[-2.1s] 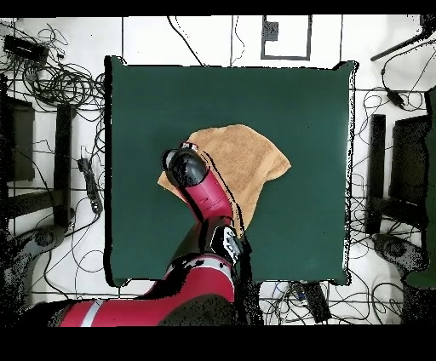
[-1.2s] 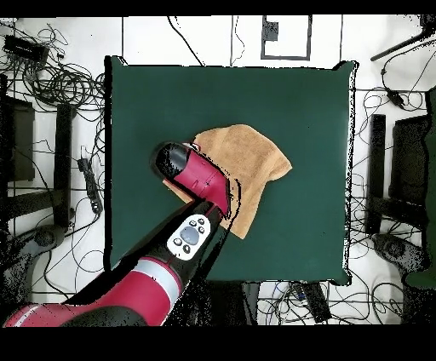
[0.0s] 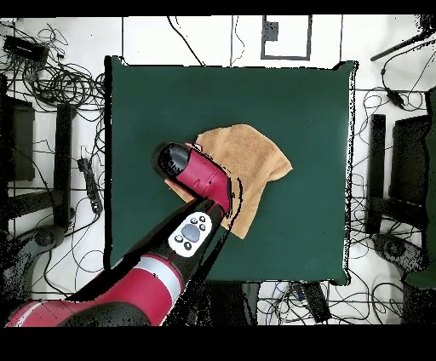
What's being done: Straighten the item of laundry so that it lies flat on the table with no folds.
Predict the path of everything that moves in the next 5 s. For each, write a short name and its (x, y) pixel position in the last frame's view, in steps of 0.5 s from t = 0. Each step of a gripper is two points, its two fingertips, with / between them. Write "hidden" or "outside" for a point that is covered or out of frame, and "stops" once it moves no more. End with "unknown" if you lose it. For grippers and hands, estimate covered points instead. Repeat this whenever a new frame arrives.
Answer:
orange towel: (229, 174) (223, 169) (214, 162) (211, 159) stops
gripper: (201, 163)/(201, 163) (189, 152)/(189, 152) (181, 140)/(181, 140) (176, 135)/(176, 135) (176, 135)/(176, 135) (178, 133)/(176, 137) (180, 129)/(175, 142) (178, 130)/(174, 143) (182, 136)/(178, 149) (186, 136)/(182, 149) (197, 132)/(193, 145)

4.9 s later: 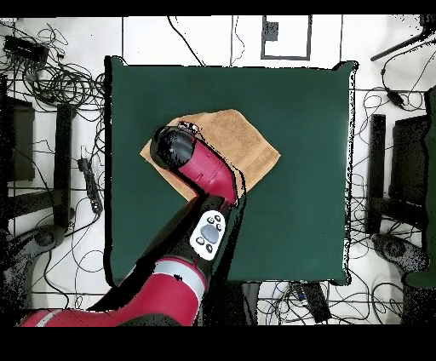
gripper: (195, 133)/(191, 146) (198, 132)/(193, 145) (198, 134)/(194, 147) (200, 146)/(196, 159) (203, 161)/(199, 174) (217, 166)/(213, 178) (220, 165)/(217, 178) stops

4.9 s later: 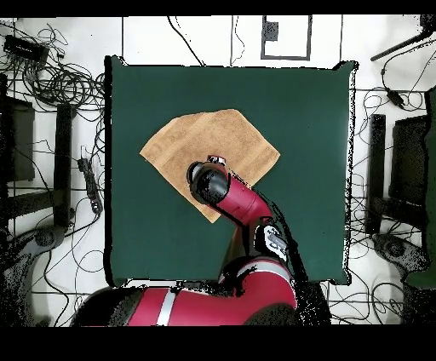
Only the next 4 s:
orange towel: (211, 159) (211, 159) (211, 159) (211, 159) (211, 159) (210, 159) (208, 161) (201, 169) (193, 178)
gripper: (219, 164)/(216, 177) (220, 164)/(216, 176) (220, 164)/(216, 177) (220, 165)/(216, 177) (221, 165)/(216, 177) (220, 166)/(214, 177) (218, 167)/(213, 178) (209, 178)/(204, 188) (184, 207)/(181, 217)

